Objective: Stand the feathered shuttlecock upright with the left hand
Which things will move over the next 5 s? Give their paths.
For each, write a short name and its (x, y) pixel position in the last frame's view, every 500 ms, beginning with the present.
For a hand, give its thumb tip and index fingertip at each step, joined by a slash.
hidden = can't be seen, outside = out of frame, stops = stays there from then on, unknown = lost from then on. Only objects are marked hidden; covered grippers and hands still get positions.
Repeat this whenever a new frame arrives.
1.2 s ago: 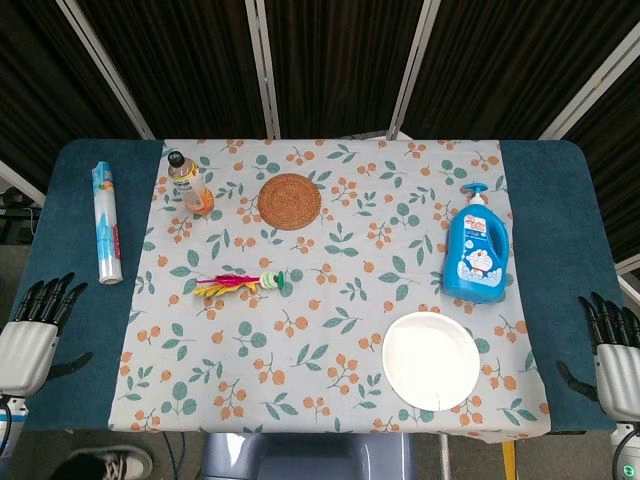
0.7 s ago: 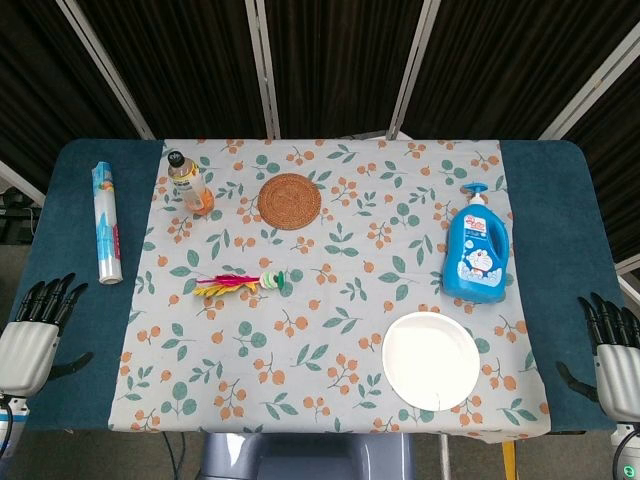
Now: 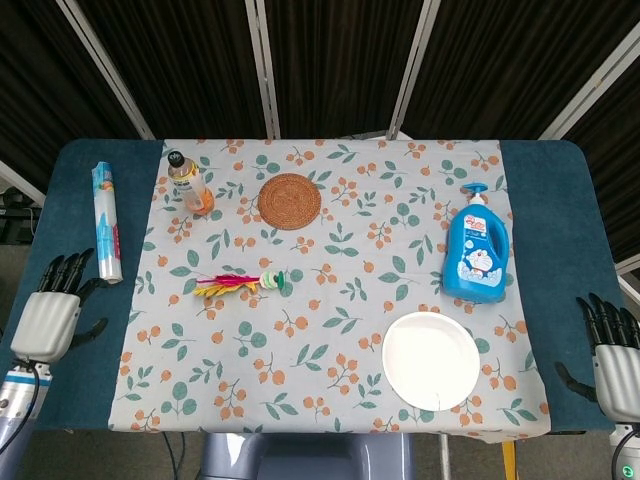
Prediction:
feathered shuttlecock: (241, 284) (241, 284) (241, 284) (241, 284) (241, 284) (242, 284) (245, 282) (247, 274) (241, 263) (242, 272) (240, 281)
left robot hand: (106, 320)/(107, 284) (142, 291)/(144, 275) (171, 284)/(173, 275) (186, 284)/(187, 277) (198, 283)/(199, 277) (200, 284)/(200, 280) (206, 278)/(206, 274) (219, 265)/(220, 261) (233, 254)/(236, 249) (233, 259)/(235, 254) (234, 267)/(239, 254)

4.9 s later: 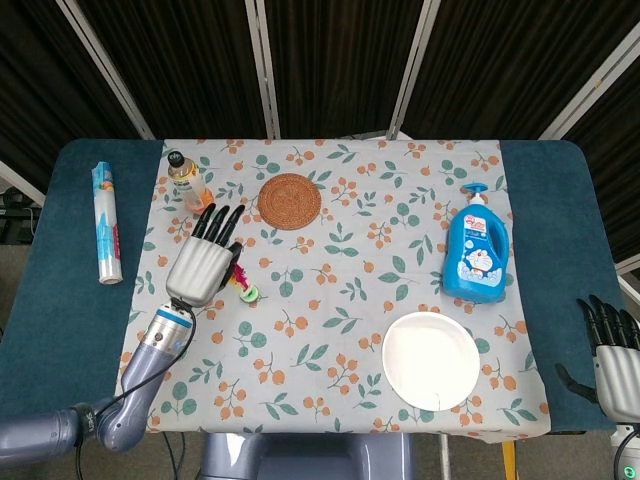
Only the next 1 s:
left robot hand: (233, 267)/(235, 262) (238, 266)/(255, 221) (200, 263)/(211, 207)

